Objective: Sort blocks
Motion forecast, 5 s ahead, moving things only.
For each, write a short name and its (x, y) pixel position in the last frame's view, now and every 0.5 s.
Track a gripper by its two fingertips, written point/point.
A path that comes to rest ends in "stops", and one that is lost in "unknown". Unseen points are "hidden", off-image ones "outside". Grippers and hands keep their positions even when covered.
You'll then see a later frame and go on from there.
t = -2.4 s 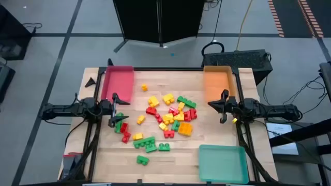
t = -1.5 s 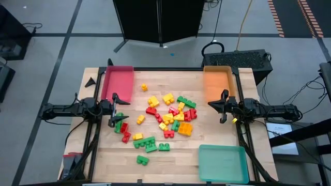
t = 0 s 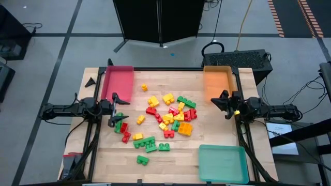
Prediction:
robot's left gripper: (130, 105)/(129, 117) (127, 100)/(125, 113) (115, 90)/(113, 103) (107, 81)/(104, 91) (102, 71)/(100, 78) (113, 73)/(114, 75) (115, 76)/(116, 77) (116, 80)/(117, 80) stops
robot's right gripper: (211, 100)/(211, 100) (217, 95)/(217, 95) (223, 92)/(223, 92) (229, 89)/(229, 89) (229, 75)/(229, 75) (205, 64)/(205, 64) (192, 88)/(195, 83) (189, 100)/(192, 91) (183, 100)/(186, 92) (187, 105)/(190, 97) (188, 106)/(191, 100)

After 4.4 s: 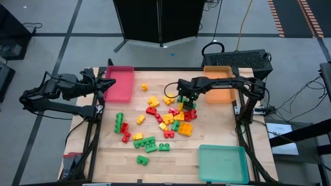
long green block: (187, 102) (187, 102) (186, 102) (200, 90) (213, 79) (214, 81) (213, 86) stops
robot's right gripper: (186, 105)/(190, 96) (187, 106)/(191, 99) (188, 105)/(190, 101) (186, 88)/(188, 85) (214, 77)/(219, 76) (214, 85)/(218, 84) (210, 87)/(218, 85) (196, 80)/(203, 76) (193, 104)/(196, 95) (188, 125)/(190, 115) (187, 135)/(189, 125)

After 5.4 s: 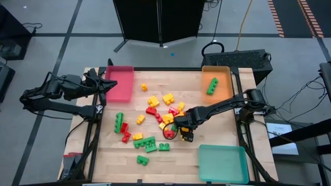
large square yellow block: (185, 129) (185, 129) hidden (210, 137) hidden hidden (212, 159) (210, 166) (208, 173) stops
robot's right gripper: (186, 133)/(189, 124) (189, 129)/(190, 126) (192, 127)/(192, 127) (212, 144)/(212, 144) (216, 163)/(216, 163) (213, 170)/(214, 167) (213, 173)/(216, 165) (213, 166)/(217, 158) (202, 145)/(206, 138) (174, 98)/(179, 91) (158, 103)/(161, 96)

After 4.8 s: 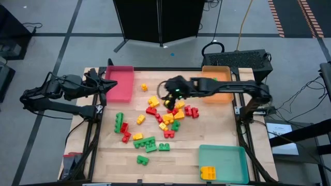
narrow red block: (159, 118) hidden hidden hidden hidden (141, 99) (131, 78) (125, 79) (124, 79) (124, 84) (124, 89)
robot's right gripper: (162, 99)/(166, 91) (158, 112)/(161, 105) (156, 118)/(159, 111) (158, 119)/(161, 114) (158, 119)/(160, 116) (138, 99)/(140, 96) (128, 79)/(130, 76) (120, 80)/(122, 77) (121, 78)/(123, 76) (121, 86)/(123, 84) (120, 88)/(124, 84)

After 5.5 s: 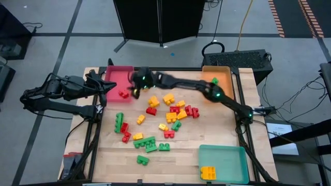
tiny yellow block: (144, 87) hidden hidden hidden hidden hidden hidden (148, 97) stops
robot's right gripper: (128, 85)/(131, 79) (144, 77)/(149, 72) (139, 84)/(145, 79) (140, 88)/(145, 83) (143, 87)/(147, 82) (142, 90)/(146, 85) (144, 90)/(148, 85) (150, 97)/(150, 90) (152, 97)/(152, 90) (148, 100)/(151, 94) (149, 97)/(154, 91)

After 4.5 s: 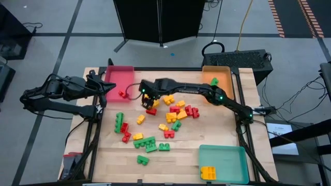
robot's right gripper: (148, 100)/(151, 94) (149, 97)/(154, 91) (152, 100)/(157, 95) (153, 104)/(157, 99) (154, 106)/(158, 100) (156, 106)/(162, 99) (153, 107)/(159, 100) (154, 109)/(161, 101) (160, 108)/(165, 102) (161, 107)/(163, 104) (165, 105)/(168, 102)

